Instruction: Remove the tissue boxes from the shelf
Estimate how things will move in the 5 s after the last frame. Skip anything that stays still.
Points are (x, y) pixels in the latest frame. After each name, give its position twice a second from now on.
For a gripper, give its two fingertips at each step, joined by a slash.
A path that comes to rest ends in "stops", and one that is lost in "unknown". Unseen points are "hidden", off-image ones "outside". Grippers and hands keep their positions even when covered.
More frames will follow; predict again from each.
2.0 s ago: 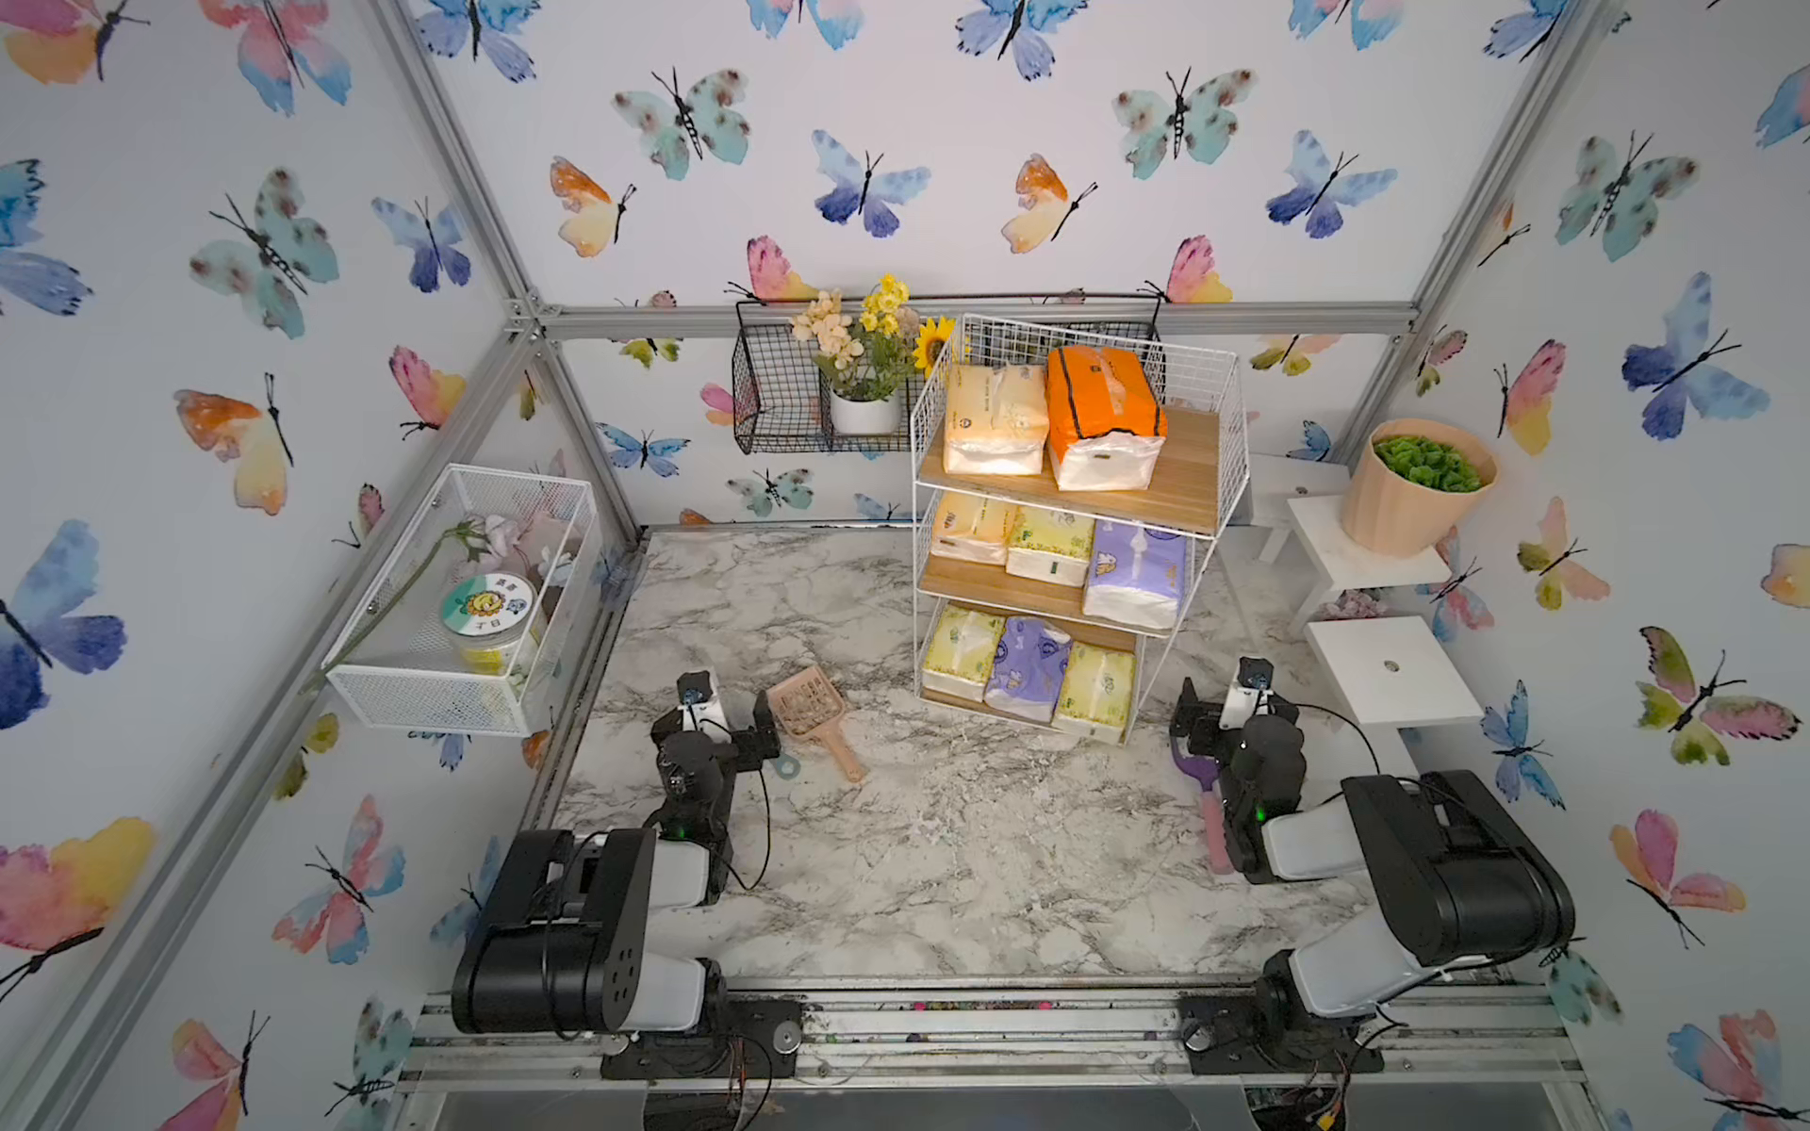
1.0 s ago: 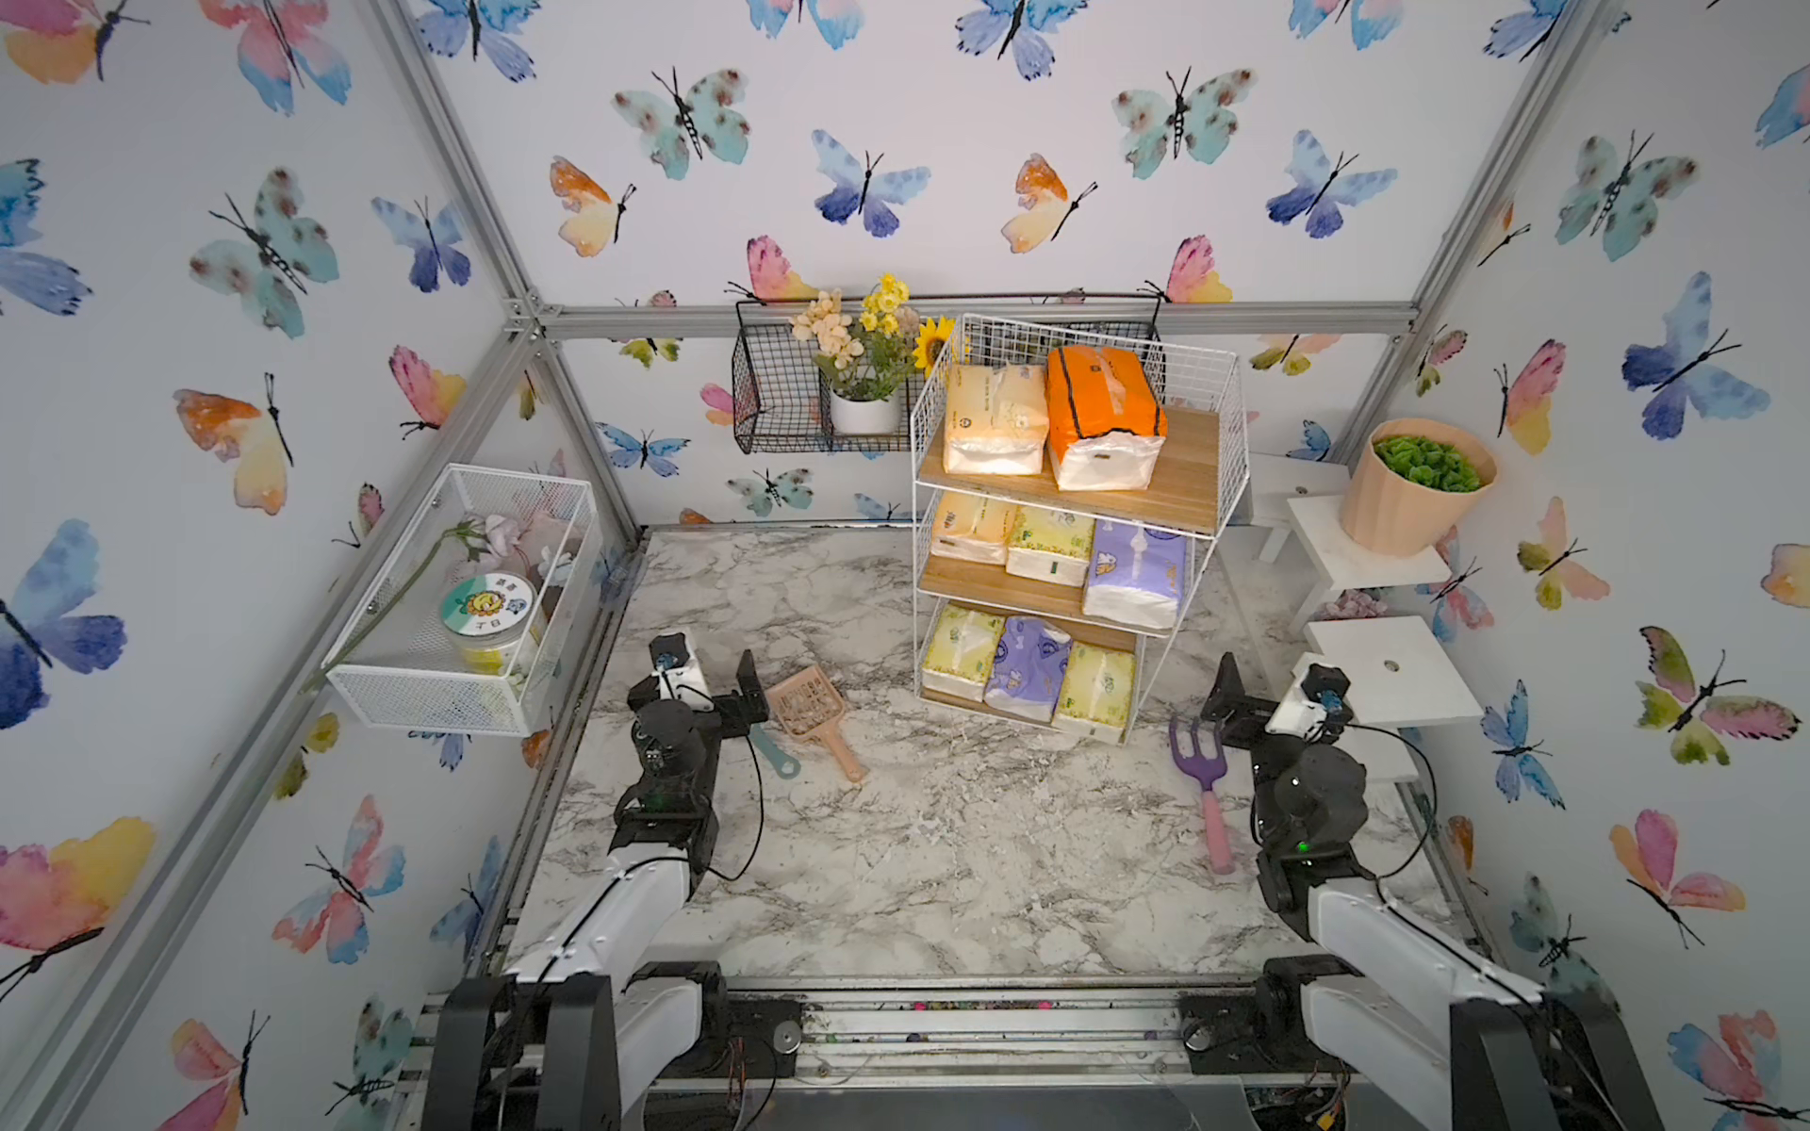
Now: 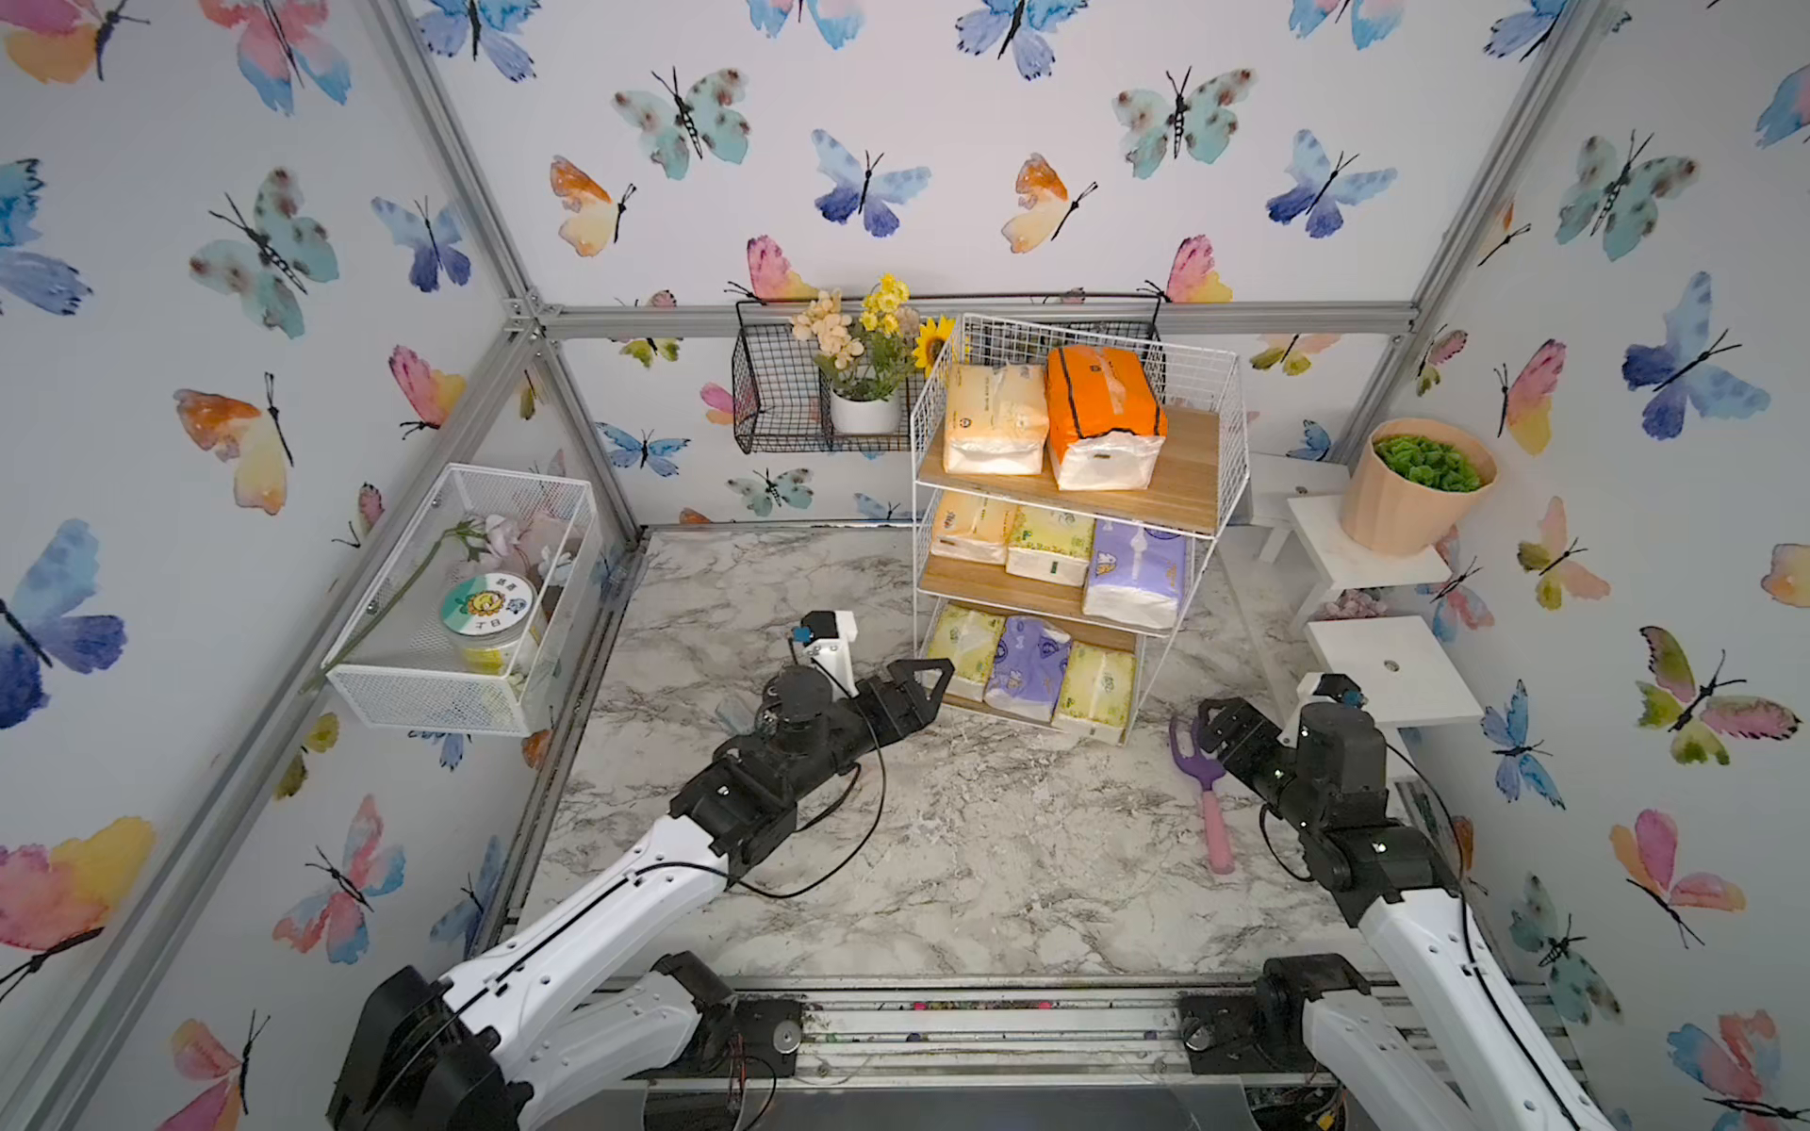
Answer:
large purple tissue pack: (1137, 574) (1137, 574) (1137, 574) (1137, 574) (1137, 574) (1132, 581) (1124, 593) (1124, 598) (1127, 599) (1132, 604) (1132, 640)
robot's left gripper: (909, 684)/(951, 664) (1054, 643)/(1088, 630) (1074, 591)/(1106, 580) (1081, 583)/(1105, 575) (1090, 572)/(1095, 570) (1082, 583)/(1084, 582) (1063, 593)/(1064, 593) (1067, 599)/(1069, 598) (1074, 605)/(1075, 604) (1052, 620)/(1094, 592) (964, 648)/(1001, 613)
robot's right gripper: (1205, 705)/(1255, 747) (1212, 703)/(1259, 746) (1224, 700)/(1273, 744) (1232, 694)/(1281, 739) (1234, 687)/(1282, 730) (1223, 646)/(1265, 690) (1176, 608)/(1197, 659) (1155, 614)/(1163, 659) (1143, 611)/(1148, 639) (1152, 615)/(1153, 630) (1160, 653)/(1165, 663)

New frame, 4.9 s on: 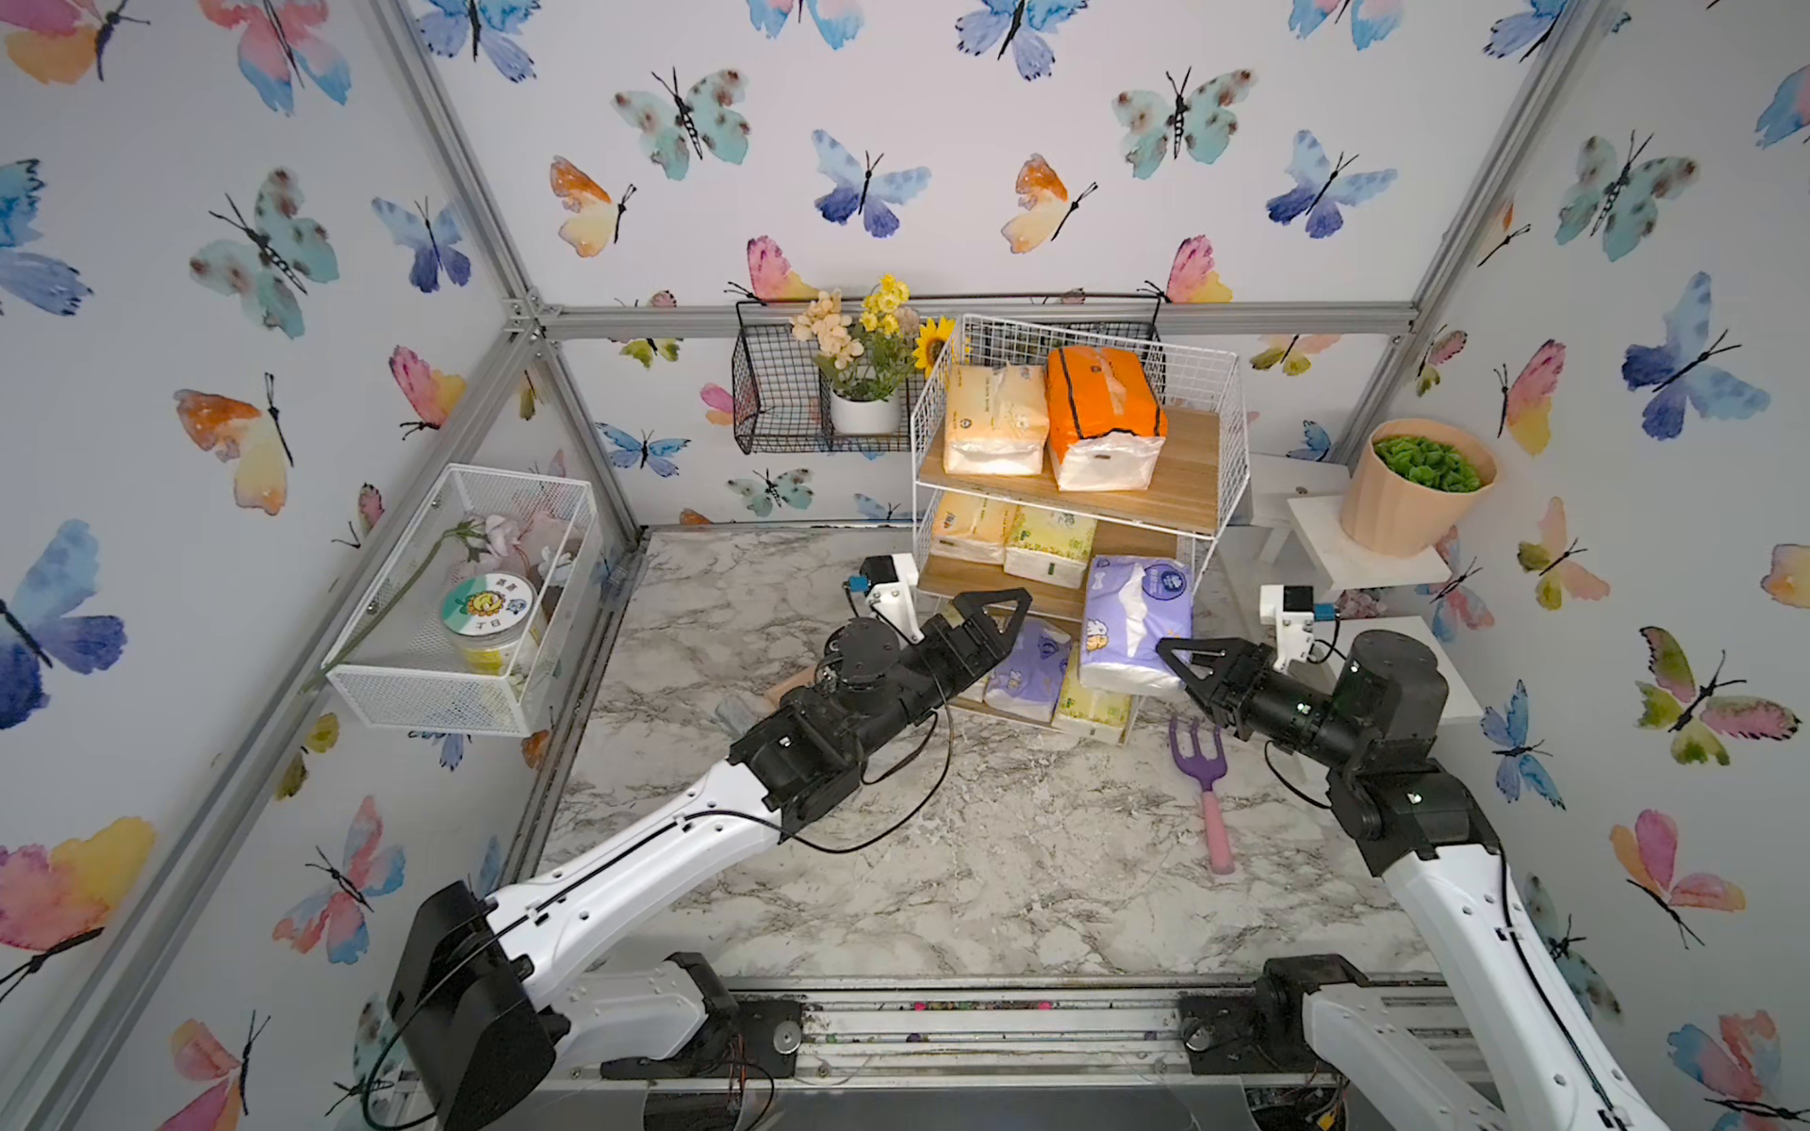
large purple tissue pack: (1137, 622) (1113, 714) (1074, 795) (1045, 831) (1046, 831) (1050, 832) (1066, 839) stops
robot's left gripper: (987, 630)/(1025, 596) (875, 735)/(911, 693) (884, 789)/(919, 745) (897, 826)/(926, 778) (956, 825)/(984, 793) (1002, 821)/(1019, 809) (1024, 825)/(1046, 812) (966, 747)/(996, 721) (897, 696)/(930, 668) (877, 689)/(910, 660) (865, 682)/(898, 653)
robot's right gripper: (1161, 645)/(1165, 656) (1145, 728)/(1151, 737) (1083, 822)/(1093, 833) (1064, 836)/(1094, 862) (1090, 813)/(1128, 836) (1102, 799)/(1137, 823) (1105, 798)/(1139, 823) (1109, 659)/(1142, 678) (1144, 414)/(1182, 422) (1136, 394)/(1177, 403) (1128, 418)/(1143, 421)

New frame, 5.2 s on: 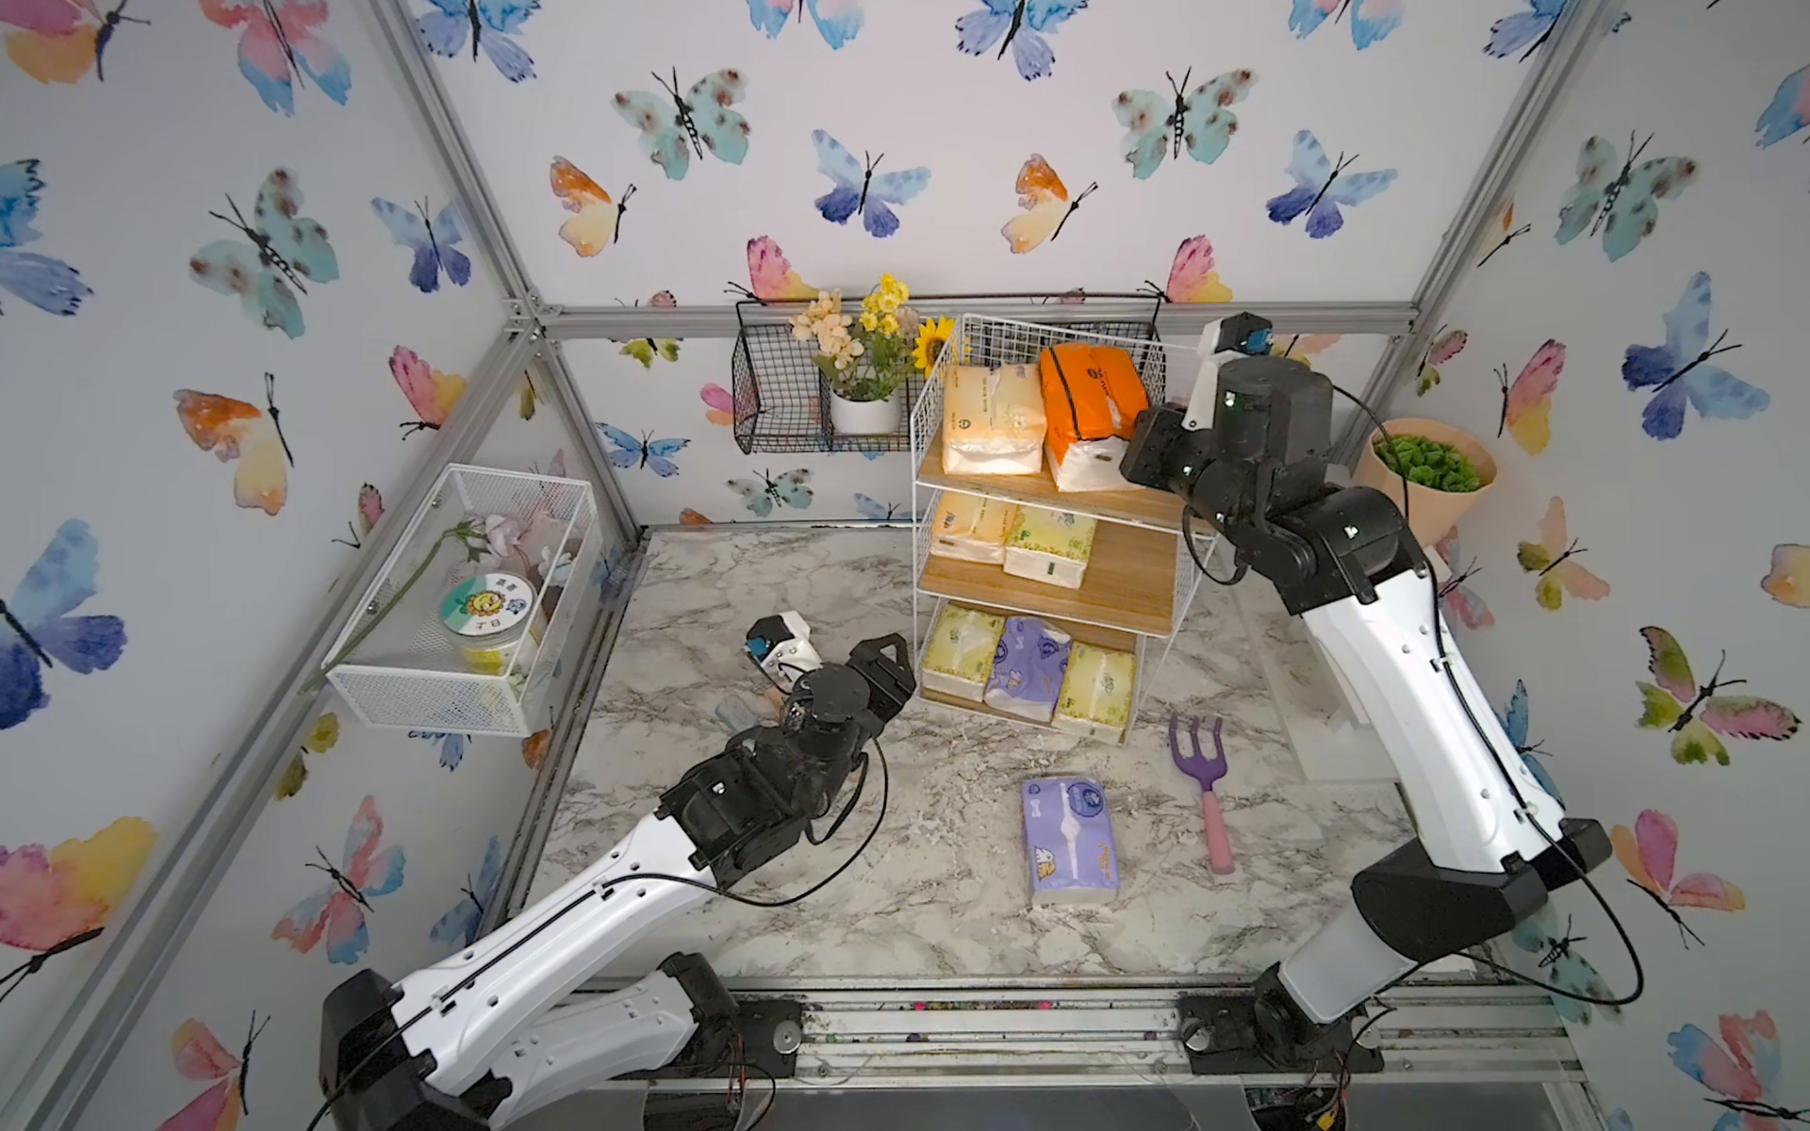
bright orange tissue pack: (1097, 418) (1148, 438) (1142, 469) (1143, 490) (1140, 512) (1100, 583) (1020, 709) (949, 824) stops
robot's left gripper: (869, 670)/(901, 639) (975, 558)/(1006, 511) (1076, 545)/(1099, 490) (1108, 522)/(1122, 486) (1115, 531)/(1128, 511) (1068, 603)/(1081, 598) (961, 726)/(973, 724) (912, 848)/(926, 841) (923, 856)/(946, 845) (883, 844)/(941, 829) (908, 848)/(934, 845)
robot's right gripper: (1137, 417)/(1142, 419) (1185, 420)/(1189, 422) (1185, 467)/(1189, 469) (1191, 491)/(1194, 493) (1181, 507)/(1222, 523) (1203, 559)/(1248, 562) (1157, 645)/(1197, 647) (1123, 741)/(1163, 745) (1105, 799)/(1140, 808) stops

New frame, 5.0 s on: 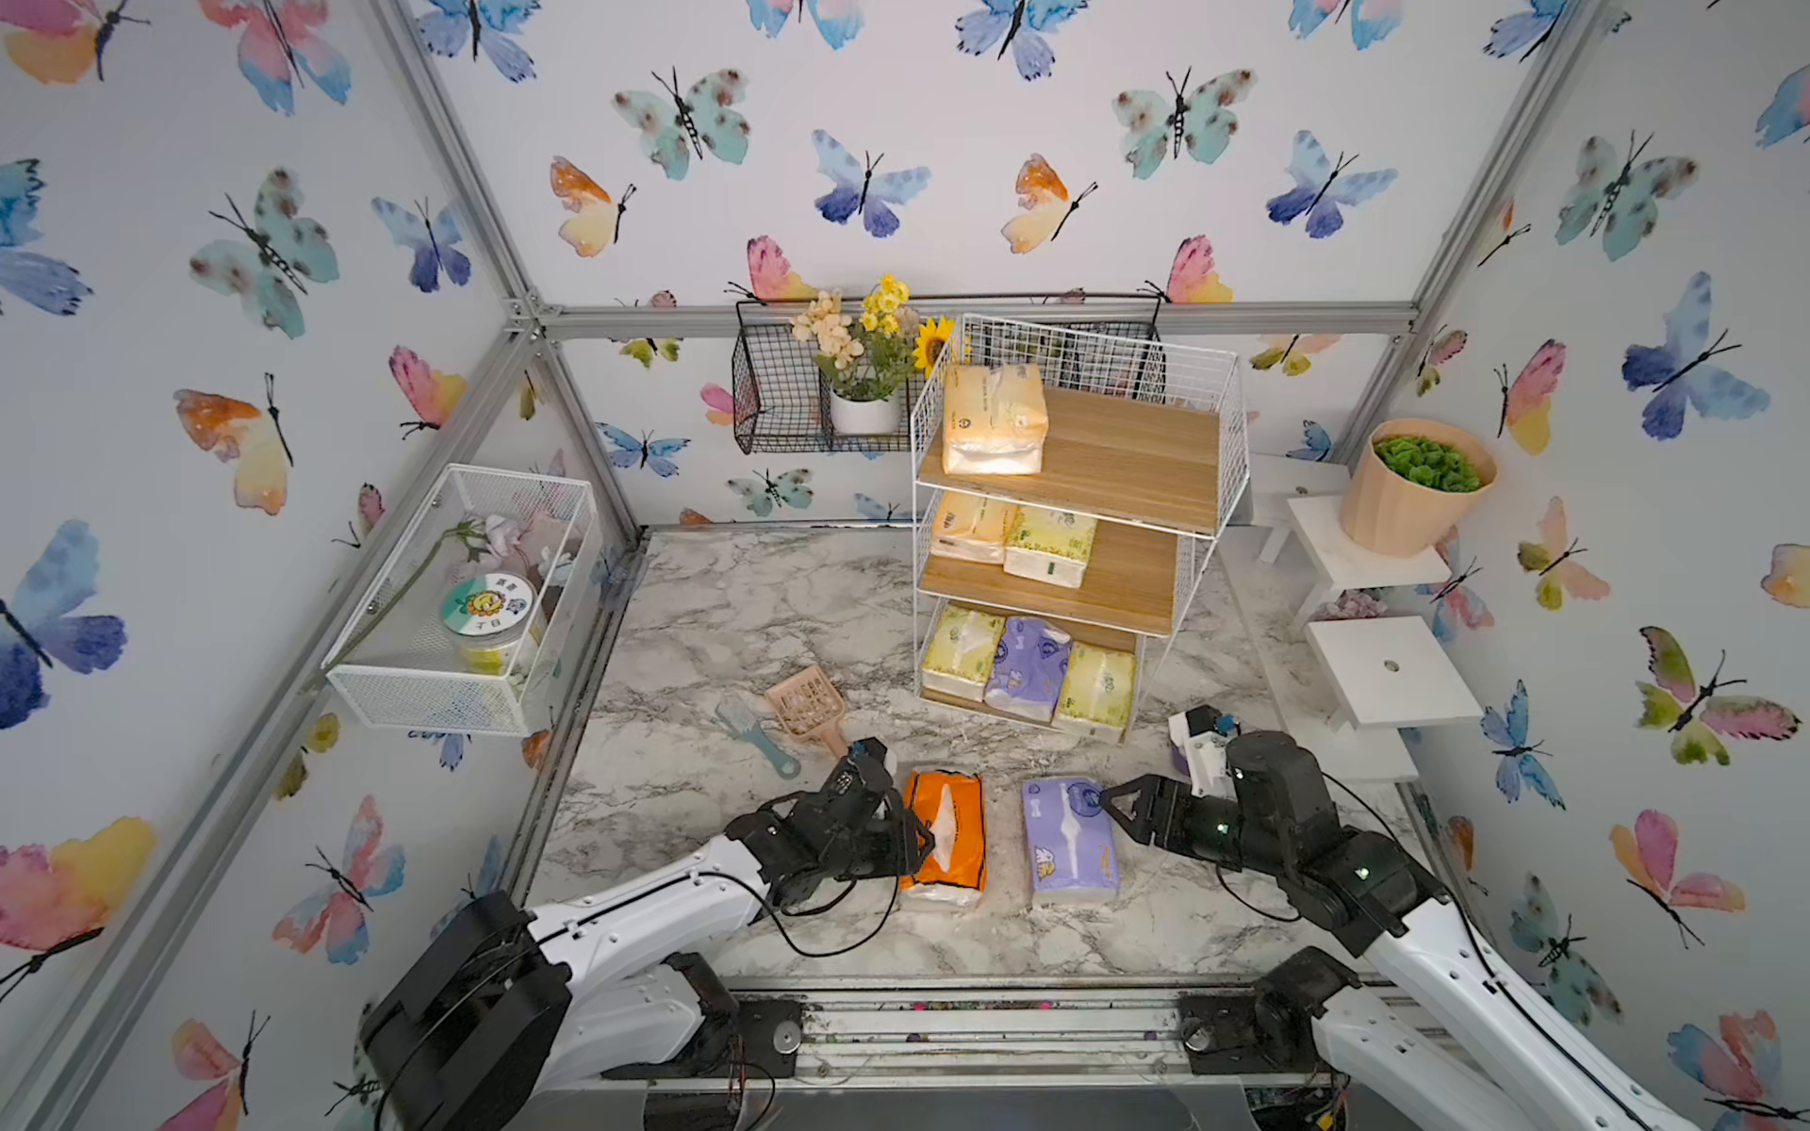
large purple tissue pack: (1069, 840) (1070, 840) (1090, 839) (1106, 837) stops
bright orange tissue pack: (945, 837) (983, 842) (1006, 839) (1024, 837) stops
large pale peach tissue pack: (995, 418) (995, 418) (995, 418) (995, 418) (995, 418) (995, 418) (995, 418) (995, 418) (999, 422) (1020, 434) (1036, 453)
robot's left gripper: (911, 847)/(936, 844) (955, 854)/(974, 854) (983, 847)/(1007, 848) (972, 831)/(1025, 832) (890, 711)/(930, 684) (842, 709)/(870, 669) (845, 701)/(873, 662) (860, 692)/(887, 657) (863, 689)/(890, 655) (902, 580)/(914, 531) (997, 536)/(1007, 480)
robot's right gripper: (1100, 798)/(1133, 809) (1101, 797)/(1133, 808) (1102, 797)/(1133, 808) (1107, 794)/(1136, 803) (1093, 667)/(1118, 667) (1053, 552)/(1073, 551) (1049, 447)/(1077, 454) (1021, 427)/(1045, 437) (1035, 427)/(1037, 428) (1074, 431)/(1076, 431) (1079, 456)/(1080, 457)

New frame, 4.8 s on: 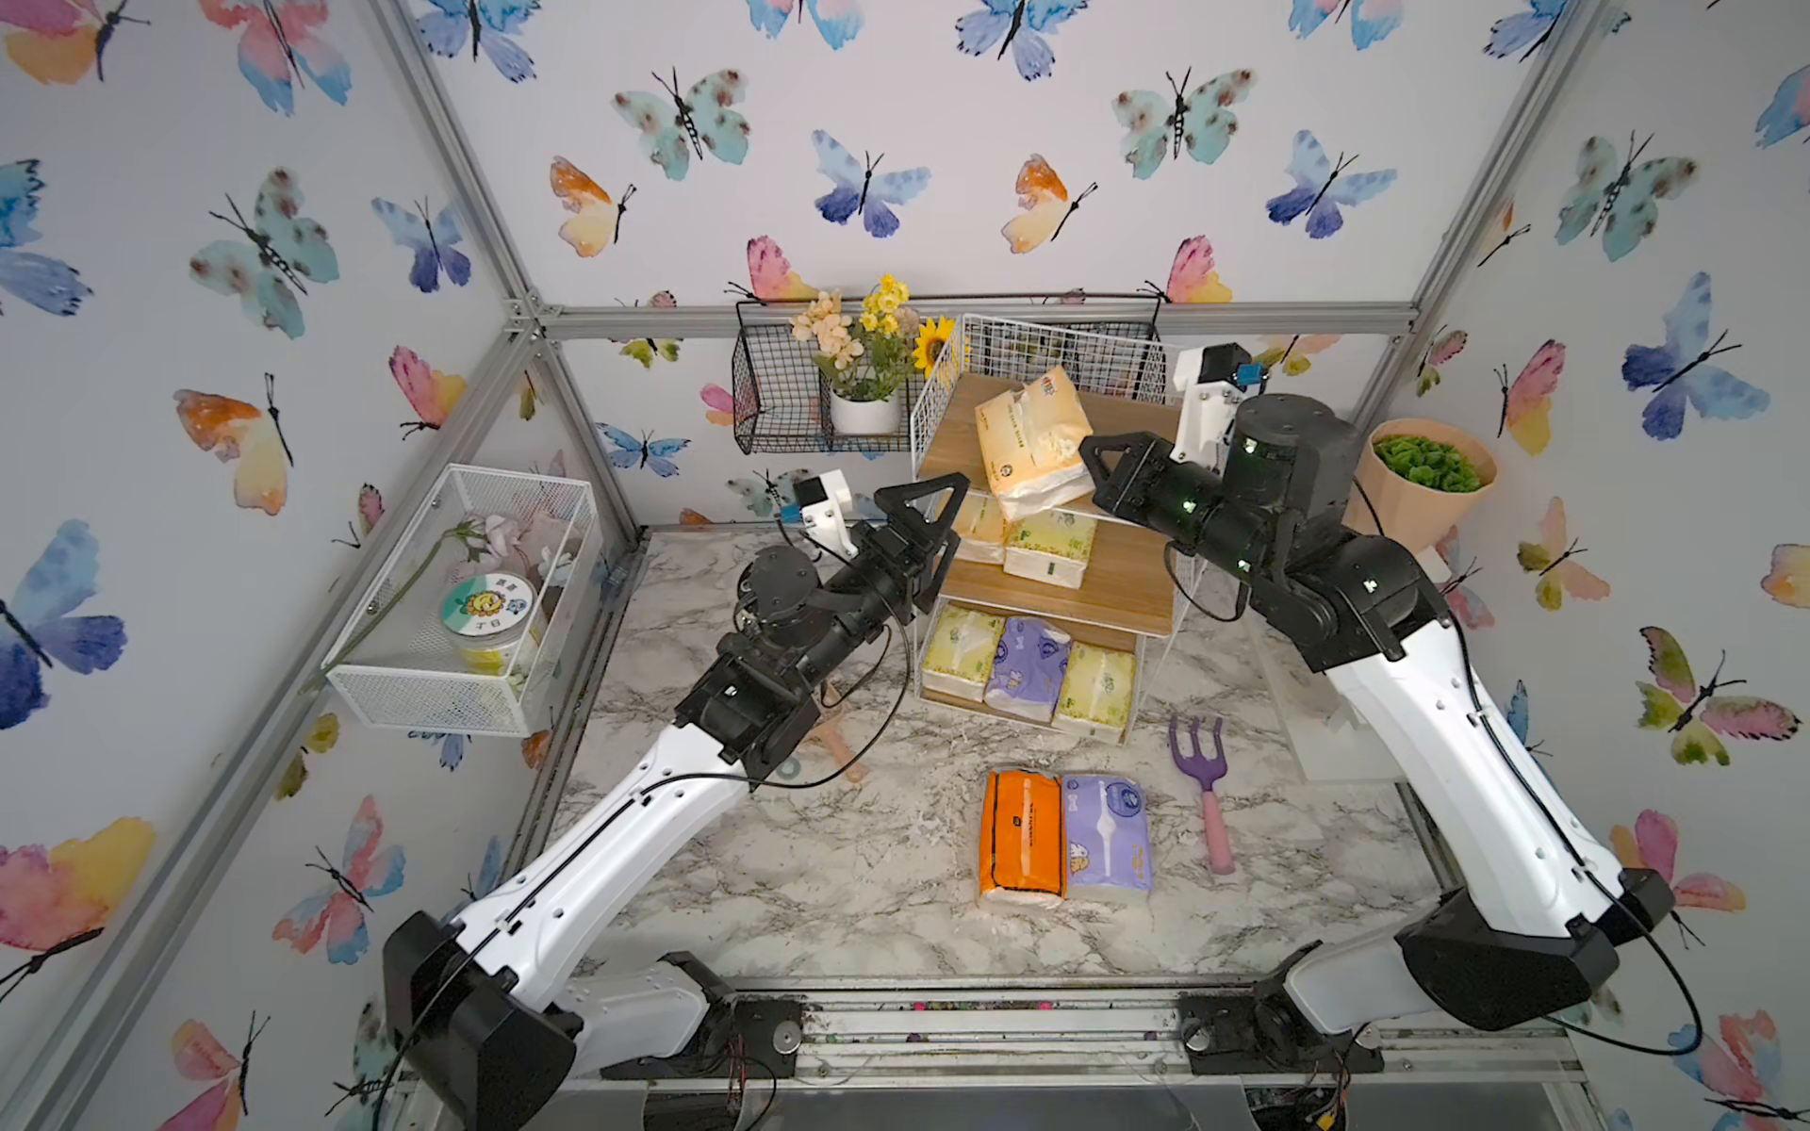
large pale peach tissue pack: (1035, 444) (1038, 467) (1031, 482) (997, 533) (908, 667) (897, 791) (924, 830) (919, 851) (916, 851) (946, 846) (963, 843)
robot's left gripper: (957, 534)/(965, 479) (1014, 525)/(1018, 480) (1020, 500)/(1021, 485) (978, 542)/(980, 533) (887, 693)/(895, 688) (876, 825)/(886, 820) (906, 848)/(916, 843) (871, 852)/(921, 830) (852, 866)/(884, 850) (907, 867)/(919, 862) (918, 850)/(952, 841)
robot's right gripper: (1079, 446)/(1081, 447) (1086, 476)/(1088, 476) (1088, 485)/(1093, 487) (1074, 495)/(1116, 507) (1066, 546)/(1102, 545) (1065, 551)/(1098, 549) (1062, 555)/(1094, 555) (1051, 589)/(1086, 586) (988, 714)/(1019, 709) (1000, 777)/(1031, 774) (1014, 785)/(1047, 784)

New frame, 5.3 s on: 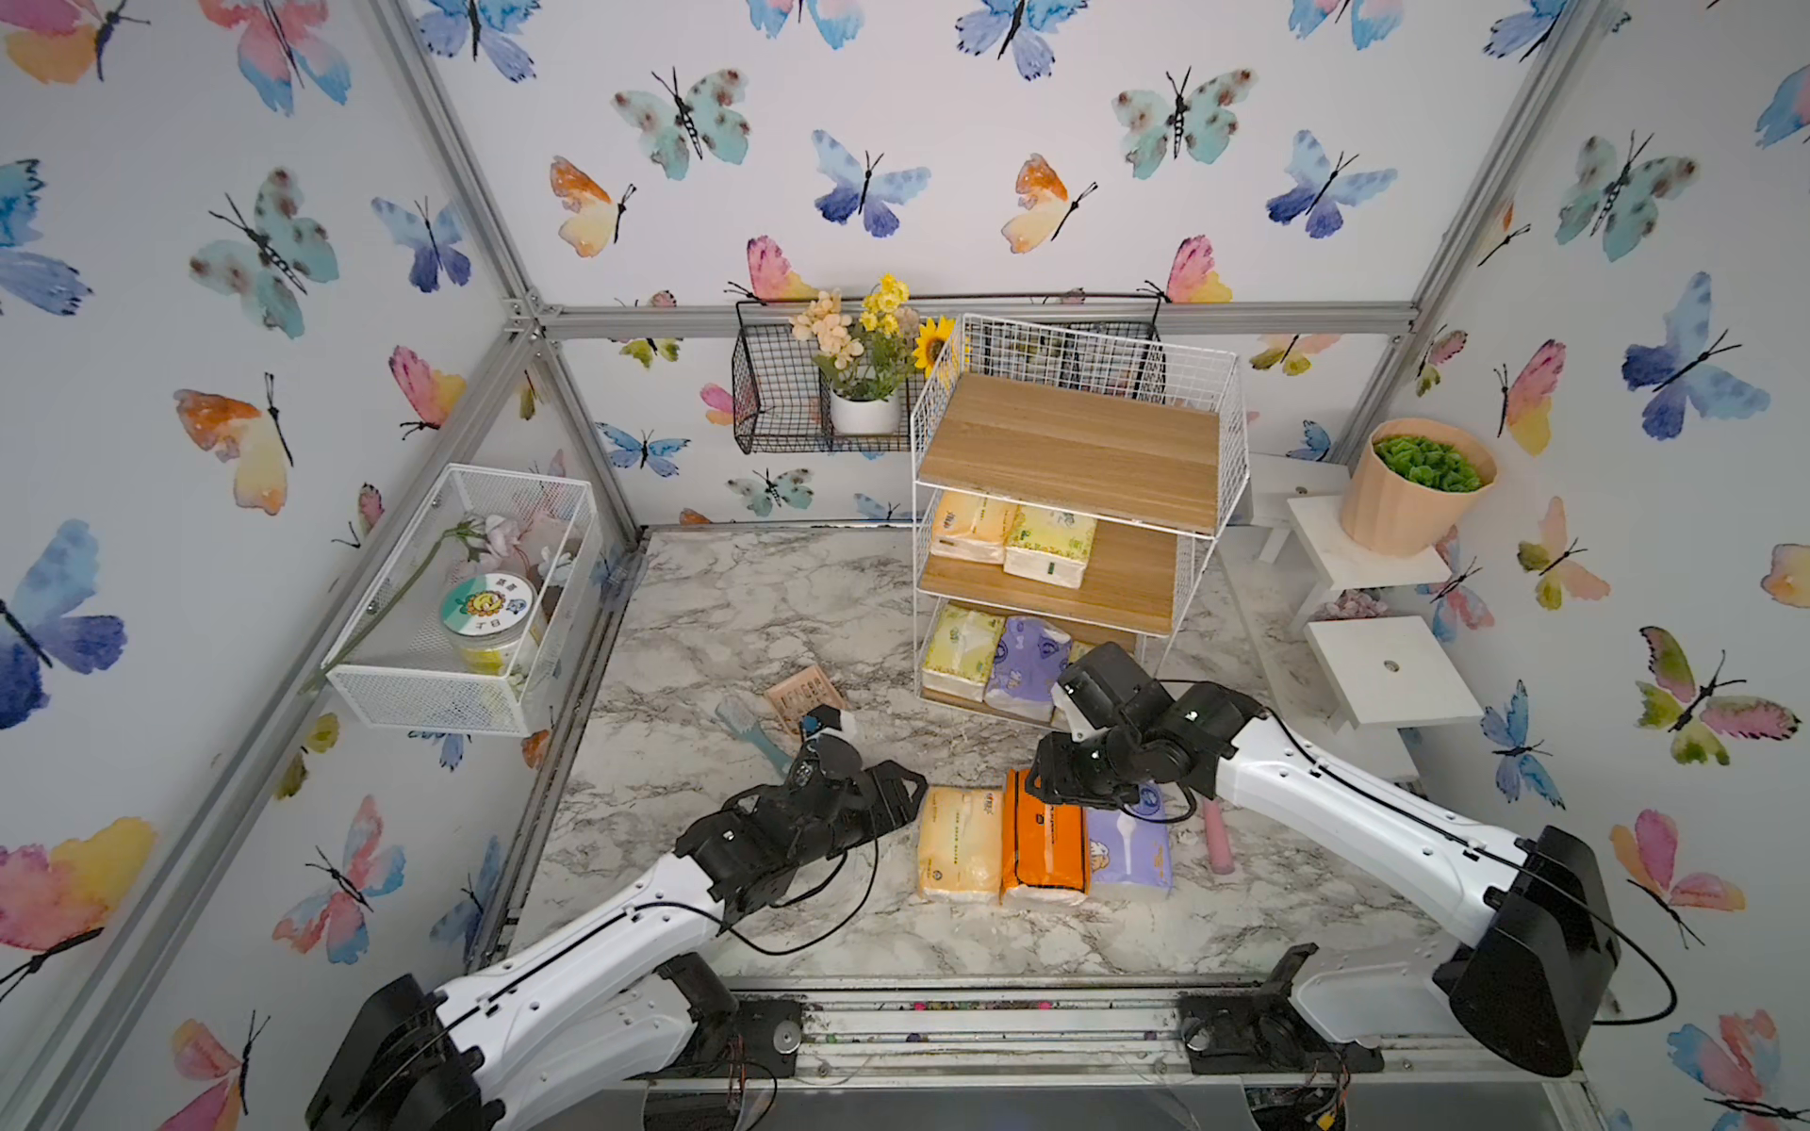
robot's left gripper: (889, 799)/(925, 782) (857, 725)/(881, 702) (844, 700)/(866, 675) (840, 636)/(869, 614) (845, 657)/(871, 634) (840, 654)/(866, 631) (839, 660)/(864, 636) (842, 664)/(866, 640) (846, 685)/(866, 656) stops
robot's right gripper: (1027, 787)/(1061, 791) (1020, 685)/(1050, 693) (1058, 628)/(1087, 641) (1079, 719)/(1112, 735) (1124, 724)/(1145, 750) (1130, 688)/(1142, 711) (1142, 663)/(1152, 685) (1153, 641)/(1164, 662) (1174, 644)/(1186, 662) (1107, 607)/(1121, 620) (1102, 564)/(1117, 579)

